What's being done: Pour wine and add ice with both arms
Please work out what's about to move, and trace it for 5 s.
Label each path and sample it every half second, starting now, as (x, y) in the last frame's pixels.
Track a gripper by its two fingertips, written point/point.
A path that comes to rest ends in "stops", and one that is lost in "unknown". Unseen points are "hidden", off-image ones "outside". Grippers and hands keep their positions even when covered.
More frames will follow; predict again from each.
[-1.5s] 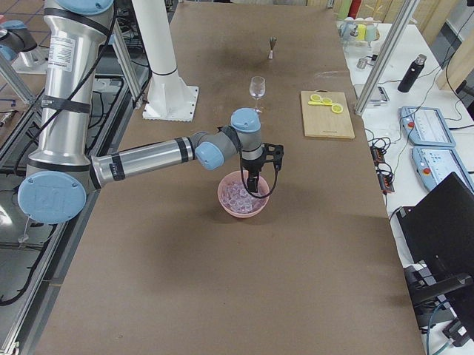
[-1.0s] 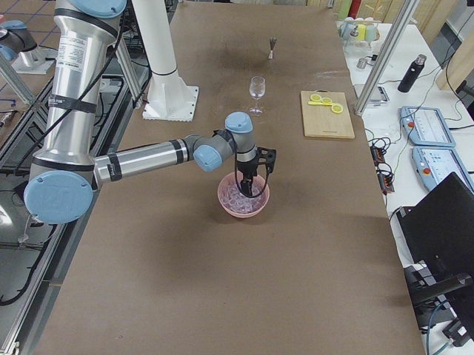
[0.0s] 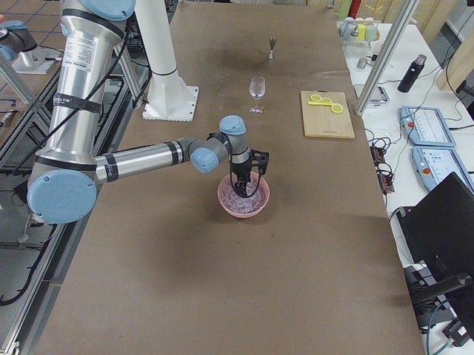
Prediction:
clear ice cube: (238, 194) (238, 194) (238, 194) (238, 194) (249, 172) (259, 149) (264, 124) (263, 95) (260, 87) (256, 82) (254, 78)
robot's right gripper: (249, 183)/(245, 196) (245, 186)/(242, 198) (245, 186)/(242, 198) (244, 189)/(242, 196) (245, 186)/(244, 190) (258, 154)/(258, 159) (269, 113)/(270, 118) (265, 90)/(265, 94) (263, 79)/(263, 83) (258, 77)/(257, 81) (255, 76)/(255, 79)

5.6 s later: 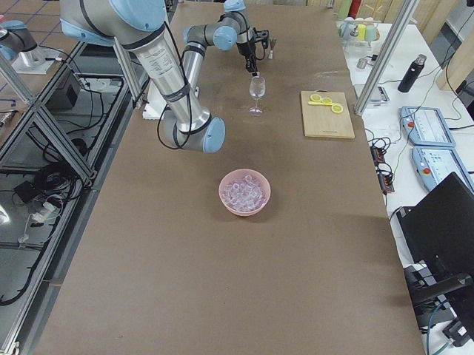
clear ice cube: (256, 75) (256, 81) (257, 93) (257, 93) (257, 93) (257, 93) hidden hidden hidden (257, 93) (257, 93)
robot's right gripper: (255, 74)/(255, 77) (255, 74)/(255, 77) (256, 73)/(255, 78) (257, 66)/(256, 78) (256, 66)/(256, 79) (260, 79)/(260, 92) (269, 110)/(272, 123) (266, 150)/(271, 166) (252, 196)/(260, 218) (236, 231)/(240, 256) (238, 230)/(241, 255)

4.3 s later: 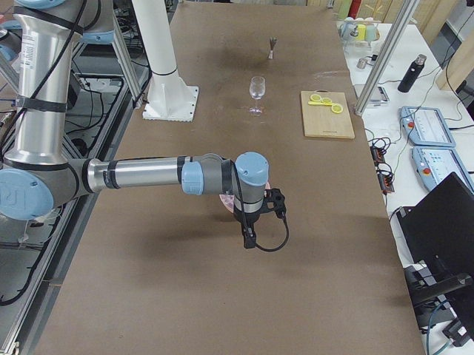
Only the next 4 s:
robot's right gripper: (242, 220)/(248, 245) (235, 232)/(239, 258) (239, 231)/(244, 256) (242, 230)/(247, 255) (242, 226)/(248, 251) (241, 223)/(247, 248) (240, 221)/(246, 246) stops

